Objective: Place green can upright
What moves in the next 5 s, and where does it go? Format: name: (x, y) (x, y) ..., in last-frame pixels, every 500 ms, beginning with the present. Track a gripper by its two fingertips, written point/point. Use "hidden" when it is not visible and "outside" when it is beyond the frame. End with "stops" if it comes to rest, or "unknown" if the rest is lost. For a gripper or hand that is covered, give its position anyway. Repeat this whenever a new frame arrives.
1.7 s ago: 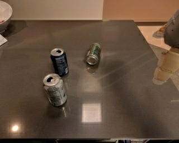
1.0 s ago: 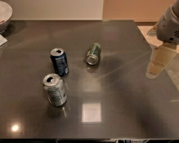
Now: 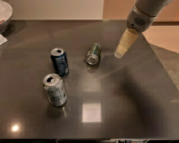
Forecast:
robot gripper: (117, 56)/(129, 30) (104, 54)/(121, 32) (90, 52)/(113, 34) (84, 53)/(109, 36) (84, 52)/(111, 38) (83, 51)/(113, 40) (81, 50)/(112, 43) (79, 49)/(112, 45) (81, 50)/(111, 48) (83, 51)/(108, 49) (88, 50)/(103, 49)

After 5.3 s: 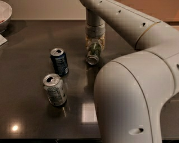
green can: (94, 53) (96, 51) (97, 49) (99, 48) (100, 47) (100, 48) (99, 51) (103, 54) (106, 54) (109, 54) (110, 54)
robot gripper: (88, 49)/(103, 49) (88, 47)/(103, 45) (88, 44)/(103, 40) (89, 43)/(101, 37) (89, 41)/(100, 35) (89, 42)/(99, 34) (89, 45)/(100, 35) (93, 50)/(104, 38) (97, 52)/(107, 39) (100, 53)/(110, 39) (102, 52)/(112, 39)

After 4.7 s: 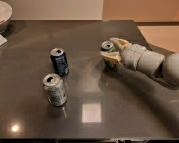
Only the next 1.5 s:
robot gripper: (101, 53)/(111, 39) (102, 51)/(113, 39) (104, 50)/(114, 39) (102, 59)/(126, 37)

